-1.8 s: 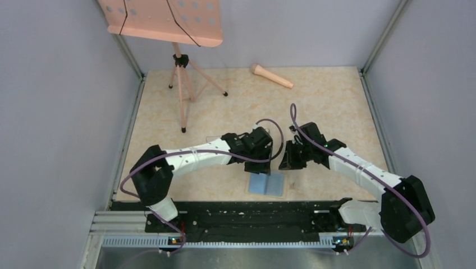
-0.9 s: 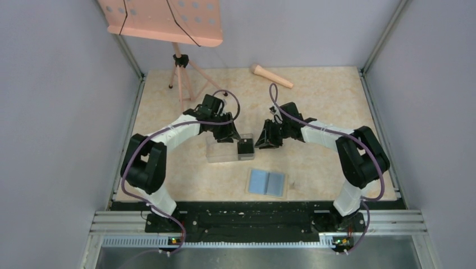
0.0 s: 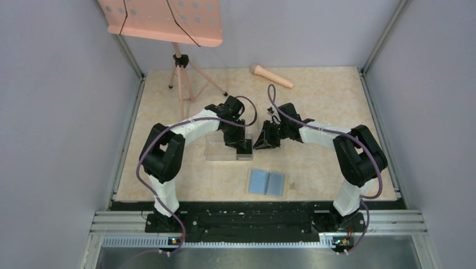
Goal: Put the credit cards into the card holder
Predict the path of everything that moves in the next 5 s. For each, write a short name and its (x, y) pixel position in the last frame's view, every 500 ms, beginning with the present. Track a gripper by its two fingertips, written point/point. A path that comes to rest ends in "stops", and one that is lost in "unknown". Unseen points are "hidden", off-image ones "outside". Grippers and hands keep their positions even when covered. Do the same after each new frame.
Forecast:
black credit card: (245, 146) (245, 146) (245, 146) (245, 146) (246, 146) (246, 145) (246, 144) (247, 145) (254, 155) (255, 156) (260, 158)
robot's left gripper: (238, 148)/(245, 147) (239, 149)/(240, 149) (239, 149)/(241, 149) (239, 149)/(240, 149) (239, 148)/(239, 148) (244, 144)/(245, 144) (247, 146)/(247, 146) (243, 132)/(243, 132) (254, 157)/(254, 157) (255, 157)/(255, 157) (252, 162)/(255, 160)
robot's right gripper: (253, 147)/(255, 148) (253, 147)/(255, 148) (253, 147)/(255, 148) (253, 148)/(254, 148) (253, 148)/(254, 148) (253, 148)/(254, 149) (252, 148)/(254, 149) (254, 138)/(265, 140) (265, 156)/(269, 158) (259, 155)/(259, 156) (257, 156)/(257, 156)

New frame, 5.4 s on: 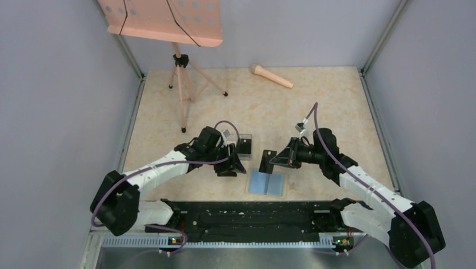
black credit card: (268, 161) (271, 168) (273, 172) (275, 173) (272, 171) (269, 169) (268, 172) (266, 176) (264, 179) stops
robot's left gripper: (237, 175)/(246, 172) (236, 186)/(244, 182) (247, 182)/(248, 182) (249, 182)/(249, 182) (245, 185)/(248, 183) (242, 187)/(245, 186) stops
robot's right gripper: (270, 161)/(270, 161) (273, 175)/(273, 175) (277, 172)/(277, 172) (278, 172)/(278, 172) (275, 173)/(275, 173) (271, 165)/(271, 165) (271, 172)/(271, 172) (268, 178)/(268, 178) (267, 179)/(267, 179) (265, 180)/(265, 180) (258, 178)/(265, 180)

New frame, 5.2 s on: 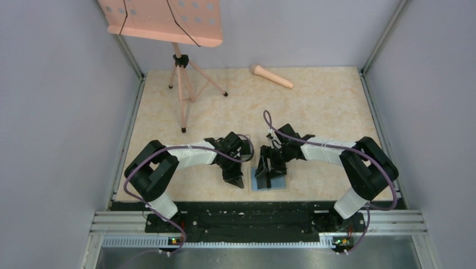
robot's left gripper: (243, 186)/(243, 186) (245, 186)/(245, 186) (239, 183)/(245, 183) (240, 158)/(250, 157) (227, 144)/(234, 139) (231, 150)/(236, 146) stops
robot's right gripper: (256, 176)/(267, 178) (252, 178)/(260, 179) (251, 177)/(261, 178) (252, 173)/(265, 174) (249, 147)/(260, 149) (248, 149)/(252, 150) stops

